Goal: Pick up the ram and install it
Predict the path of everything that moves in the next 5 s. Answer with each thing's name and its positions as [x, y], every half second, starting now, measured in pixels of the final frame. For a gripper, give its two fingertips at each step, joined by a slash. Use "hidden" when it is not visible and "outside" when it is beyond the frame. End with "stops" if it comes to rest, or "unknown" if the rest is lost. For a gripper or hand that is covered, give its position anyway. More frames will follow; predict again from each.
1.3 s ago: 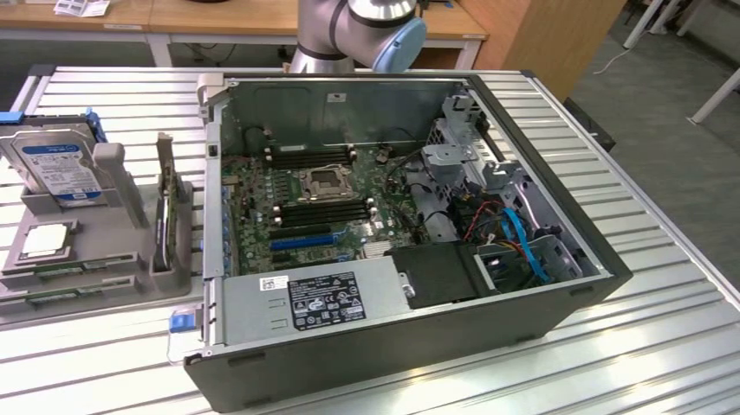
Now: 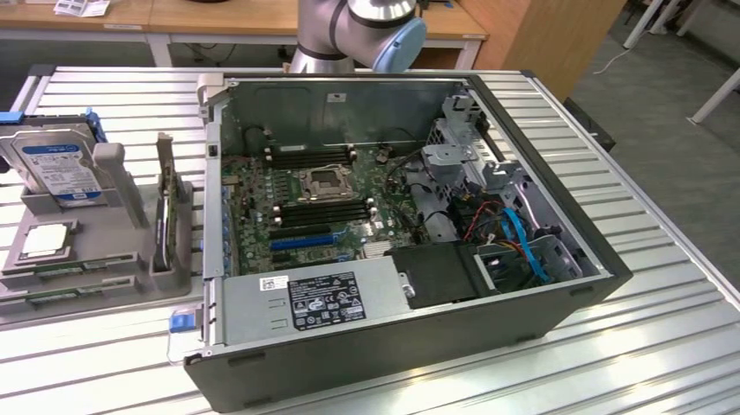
black robot gripper: [0, 188]/[8, 171] [1, 191]/[10, 173] [3, 194]/[12, 175] [5, 196]/[14, 178] [6, 198]/[16, 180] [8, 201]/[17, 182] [10, 203]/[18, 184] [10, 203]/[20, 184] [12, 204]/[21, 186] stops

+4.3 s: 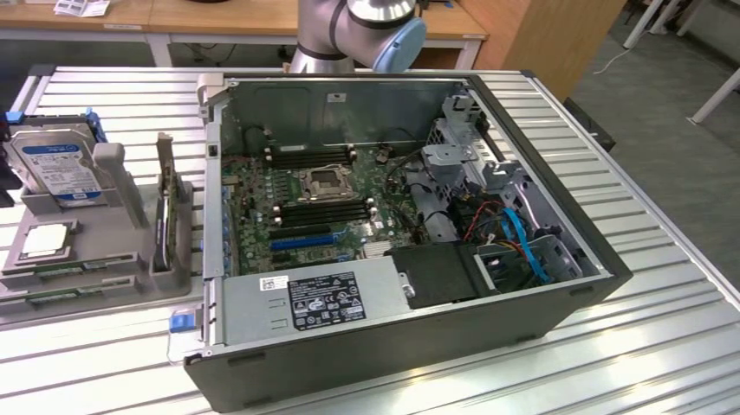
black robot gripper: [13, 205]/[22, 187] [14, 207]/[24, 189] [16, 209]/[25, 191] [18, 211]/[27, 193] [19, 213]/[28, 196] [22, 215]/[30, 198] [23, 217]/[31, 199] [25, 219]/[33, 201] [26, 221]/[34, 202] stops

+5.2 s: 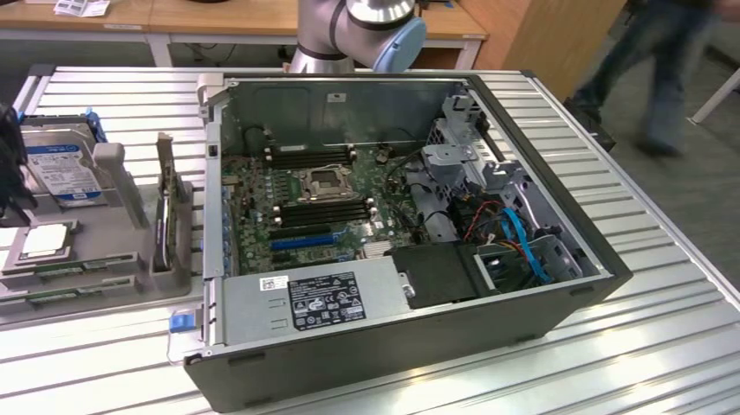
black robot gripper: [29, 224]/[37, 206] [31, 225]/[38, 208] [32, 227]/[39, 210] [34, 229]/[40, 211] [35, 230]/[41, 213] [35, 232]/[43, 214] [36, 234]/[44, 215] [38, 235]/[45, 217] stops

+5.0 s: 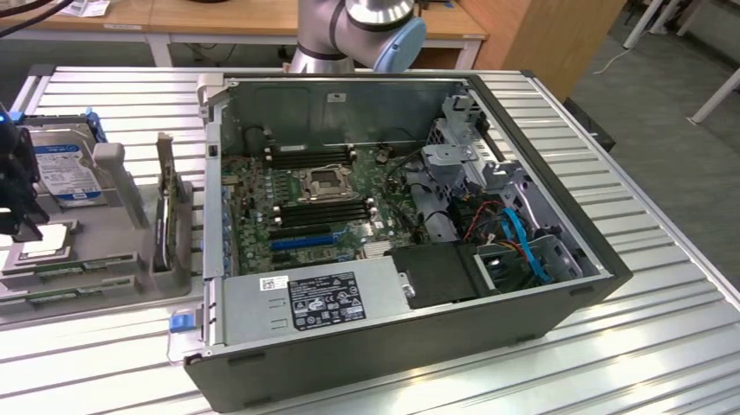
black robot gripper: [42, 240]/[49, 221] [43, 241]/[50, 223] [44, 243]/[51, 224] [45, 244]/[52, 226] [46, 246]/[53, 227] [48, 247]/[55, 229] [48, 249]/[55, 230] stops

